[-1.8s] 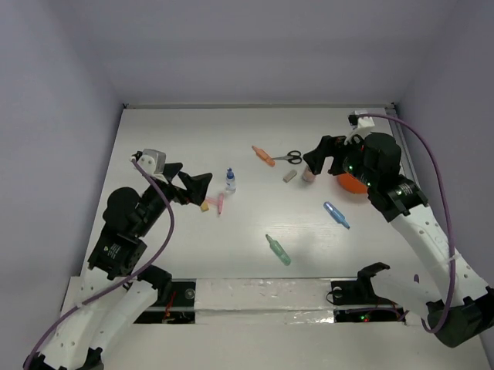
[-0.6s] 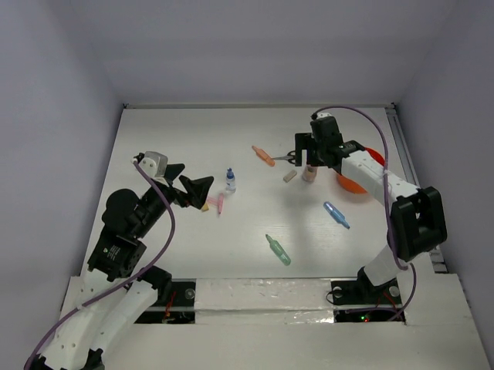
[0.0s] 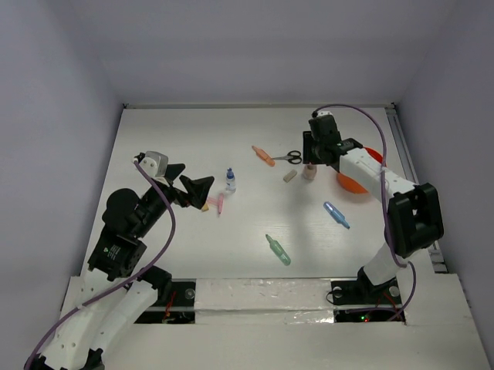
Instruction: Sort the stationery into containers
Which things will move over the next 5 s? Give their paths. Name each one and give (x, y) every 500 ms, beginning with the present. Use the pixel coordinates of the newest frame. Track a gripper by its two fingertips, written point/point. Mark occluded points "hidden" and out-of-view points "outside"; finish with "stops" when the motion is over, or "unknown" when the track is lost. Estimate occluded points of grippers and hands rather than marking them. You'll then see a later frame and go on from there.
pink-capped jar: (311, 167) (351, 147) (373, 141) (368, 154) (366, 162) (366, 162) (366, 162) (366, 162) (366, 162) hidden hidden
robot's left gripper: (186, 165)/(214, 177) (184, 165)/(211, 179) (186, 167)/(213, 181) (190, 168)/(216, 183) (191, 168)/(217, 182) (193, 167)/(219, 181) (193, 167)/(219, 180) (193, 166)/(220, 179) (193, 167)/(219, 181) (192, 169)/(218, 185) (193, 170)/(218, 186)
robot's right gripper: (308, 157)/(320, 157) (361, 124)/(376, 127) (374, 130)/(389, 134) (369, 147)/(383, 151) (361, 149)/(383, 156) (312, 142)/(339, 143) (237, 184)/(258, 172) (222, 178)/(239, 169) (242, 171)/(251, 167) (348, 134)/(359, 137) (360, 158)/(370, 161)

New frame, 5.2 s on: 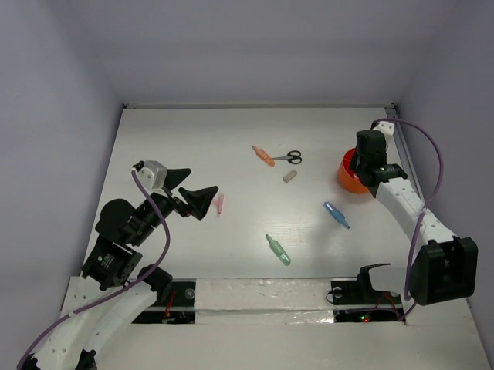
robot's right gripper: (359, 161)/(369, 164) (351, 160)/(372, 166) (317, 159)/(339, 162) (311, 158)/(330, 160) (322, 160)/(341, 163) (343, 172)/(363, 180) (356, 166)/(380, 178) (359, 156)/(384, 168) (359, 164)/(381, 173) (353, 161)/(369, 165) (353, 154)/(380, 160)

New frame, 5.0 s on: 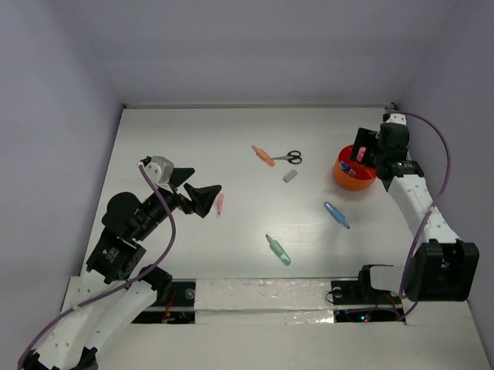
blue-capped glue bottle: (348, 169) (348, 169) hidden hidden hidden hidden hidden hidden (374, 173) hidden hidden
robot's right gripper: (353, 152)/(380, 158) (333, 160)/(358, 158) (335, 159)/(349, 156) (339, 160)/(349, 159) (356, 165)/(362, 165) (368, 171)/(379, 172) (374, 165)/(392, 169) (331, 151)/(351, 152) (284, 170)/(308, 171) (278, 173)/(295, 175) (289, 173)/(293, 173)

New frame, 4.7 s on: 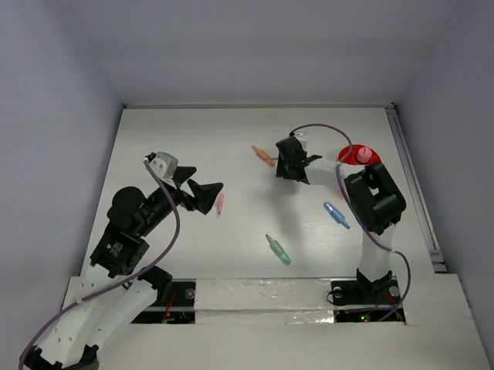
robot's left gripper: (197, 168)/(223, 183) (197, 168)/(223, 184) (195, 168)/(221, 184) (197, 168)/(222, 183) (197, 168)/(222, 182) (197, 168)/(223, 182) (196, 167)/(222, 182) (174, 162)/(203, 166) (157, 163)/(187, 159) (160, 164)/(190, 161) (163, 164)/(193, 163)
robot's right gripper: (282, 171)/(293, 173) (296, 164)/(301, 164) (352, 159)/(357, 161) (357, 165)/(362, 166) (360, 164)/(365, 166) (358, 162)/(368, 166) (351, 157)/(365, 162) (265, 180)/(275, 177) (205, 202)/(213, 197) (202, 206)/(212, 200) (201, 206)/(204, 204)

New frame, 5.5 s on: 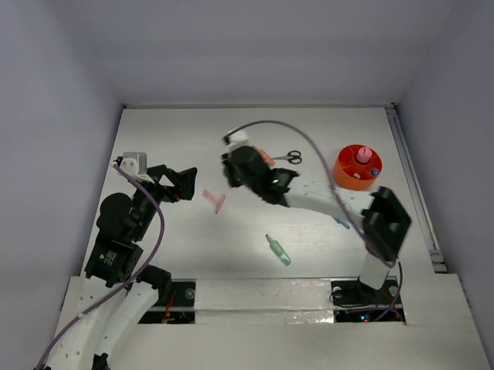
robot's left gripper: (167, 165)/(197, 167) (179, 166)/(207, 175) (181, 166)/(208, 176) (182, 166)/(210, 177) stops
robot's right gripper: (227, 170)/(232, 168) (348, 164)/(353, 166) (358, 170)/(362, 171) (352, 165)/(367, 170) (330, 147)/(343, 149) (326, 153)/(340, 155) (325, 163)/(344, 166) (331, 163)/(356, 169) (321, 164)/(344, 166) (328, 165)/(352, 168) (321, 159)/(345, 162)

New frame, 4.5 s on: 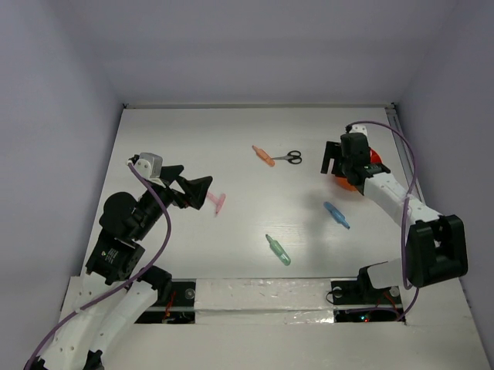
black-handled scissors: (289, 157) (289, 157) (289, 157) (289, 157) (289, 157) (289, 157) (289, 157) (289, 157) (294, 154) (302, 149) (308, 143)
robot's right gripper: (327, 165)/(351, 168) (322, 159)/(346, 162) (324, 169)/(348, 172) (333, 170)/(359, 174) (318, 152)/(338, 154) (299, 162)/(308, 164) (299, 156)/(307, 158) (301, 158)/(306, 159) (305, 158)/(308, 158) (310, 160)/(311, 160) (324, 144)/(324, 144)

